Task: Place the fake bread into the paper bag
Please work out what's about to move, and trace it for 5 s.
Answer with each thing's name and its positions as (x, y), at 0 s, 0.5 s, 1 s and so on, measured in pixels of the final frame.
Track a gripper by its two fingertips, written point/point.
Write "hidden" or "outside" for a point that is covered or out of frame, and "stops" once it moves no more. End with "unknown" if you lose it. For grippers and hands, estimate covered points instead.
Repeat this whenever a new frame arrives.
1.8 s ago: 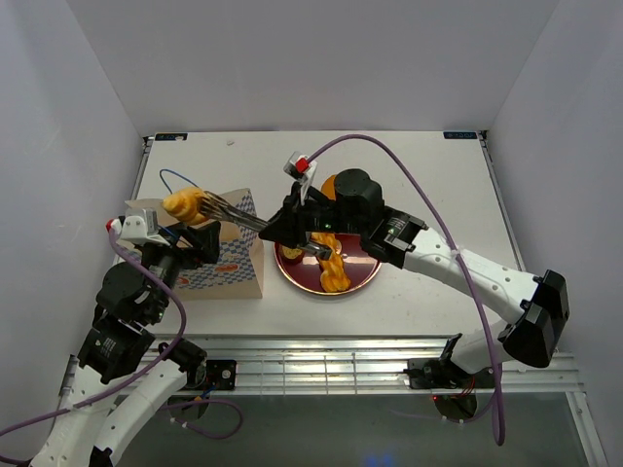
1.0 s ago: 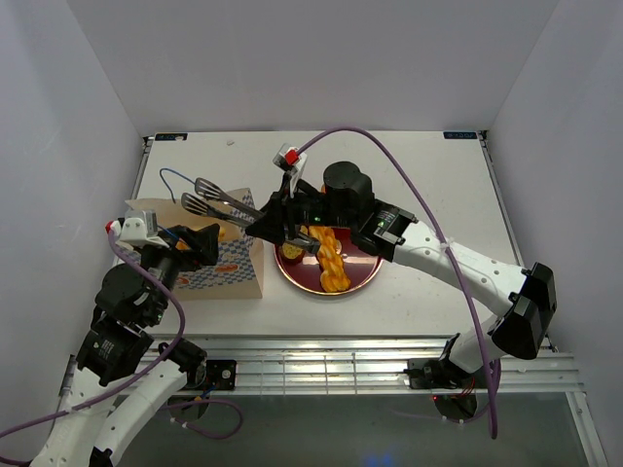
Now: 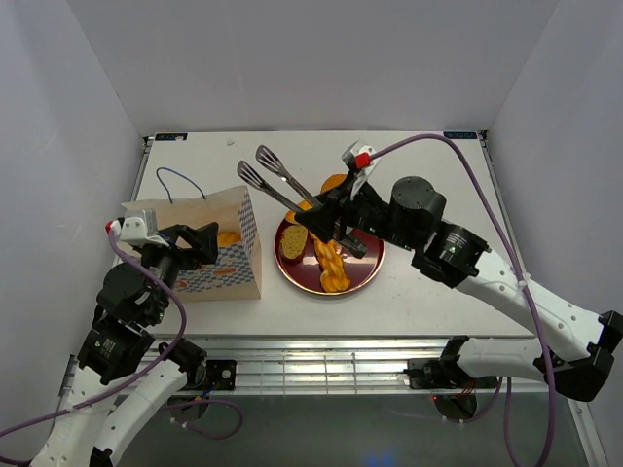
metal tongs: (303, 201) (356, 222) (380, 228) (380, 224) (376, 219) (373, 215) (374, 203) (354, 194) (298, 204) (280, 215) (275, 216)
round orange bread: (341, 196) (341, 196) (341, 196) (341, 196) (340, 196) (335, 193) (327, 177) (287, 164) (223, 188) (205, 203) (209, 220)
robot's left gripper: (179, 224)/(214, 222) (183, 223)/(217, 220) (182, 224)/(216, 221) (180, 225)/(214, 222) (180, 225)/(214, 223) (180, 226)/(214, 223) (179, 226)/(214, 224) (180, 226)/(213, 223) (157, 229)/(189, 224) stops
robot's right gripper: (295, 214)/(308, 201) (346, 234)/(363, 226) (373, 228)/(390, 227) (368, 222)/(385, 221) (365, 220)/(380, 220) (364, 217)/(370, 217) (370, 200)/(375, 199) (346, 197)/(349, 194) (291, 210)/(294, 206) (271, 223)/(274, 219) (270, 225)/(275, 217)

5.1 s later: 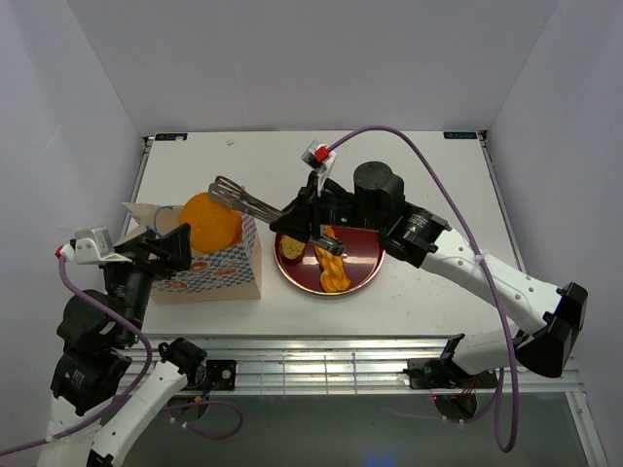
metal tongs: (274, 216) (275, 212) (277, 217) (298, 205) (341, 233) (356, 258) (358, 265) (356, 267) (358, 265) (373, 248) (359, 217)
round orange bread: (210, 223) (216, 226) (212, 250) stops
long braided bread: (329, 256) (329, 256) (329, 256) (329, 256) (329, 256) (329, 256) (329, 256) (328, 256) (329, 253) (339, 228) (312, 193)
robot's left gripper: (153, 229)/(186, 223) (155, 229)/(188, 223) (157, 229)/(190, 223) (160, 230)/(193, 224) (162, 230)/(195, 224) (168, 229)/(200, 224) stops
robot's right gripper: (269, 225)/(275, 216) (270, 221)/(276, 212) (271, 224)/(276, 217) (286, 213)/(293, 205) (330, 232)/(339, 227) (348, 261)/(359, 258) (348, 266)/(359, 263) (346, 268)/(355, 265) (349, 267)/(354, 266) (365, 248)/(369, 247) (356, 222)/(360, 220)

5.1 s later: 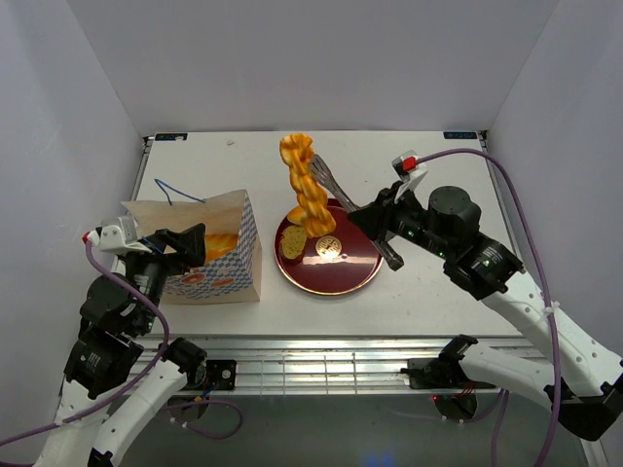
metal tongs: (355, 211) (300, 198) (254, 200) (232, 211) (230, 211) (240, 202) (284, 188) (353, 220) (397, 241) (405, 246) (404, 249)
long braided bread: (307, 186) (239, 178) (187, 186) (168, 202) (182, 228) (192, 253) stops
robot's left gripper: (168, 229)/(201, 224) (161, 230)/(194, 224) (153, 231)/(186, 225) (146, 233)/(179, 227) (146, 233)/(179, 227) (146, 233)/(179, 227) (150, 233)/(183, 226) (158, 229)/(191, 221) stops
robot's right gripper: (348, 214)/(351, 212) (290, 201)/(293, 198) (243, 205)/(245, 201) (230, 217)/(231, 213) (228, 221)/(232, 211) (231, 216)/(236, 206) (276, 186)/(283, 178) (344, 223)/(354, 219) (399, 239)/(411, 239) (399, 244)/(411, 245) (396, 248)/(411, 249)

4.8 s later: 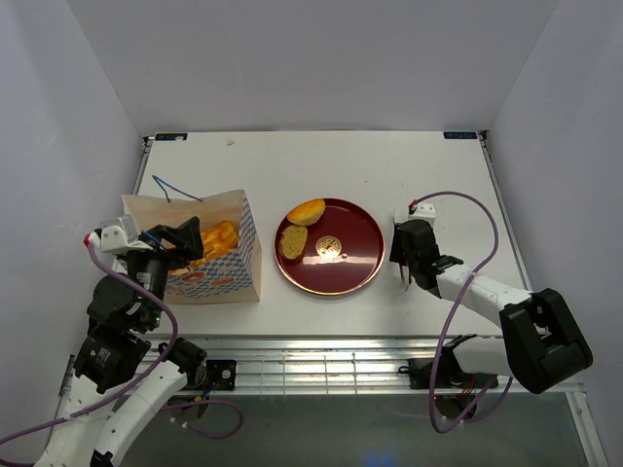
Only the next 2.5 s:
robot's left gripper: (161, 224)/(195, 217) (159, 227)/(193, 219) (159, 227)/(193, 219) (158, 231)/(192, 222) (148, 234)/(183, 225) (137, 223)/(173, 216)
robot's right gripper: (396, 247)/(411, 248) (395, 248)/(412, 250) (391, 248)/(412, 250) (388, 244)/(412, 247) (388, 244)/(414, 246) (390, 212)/(420, 214)

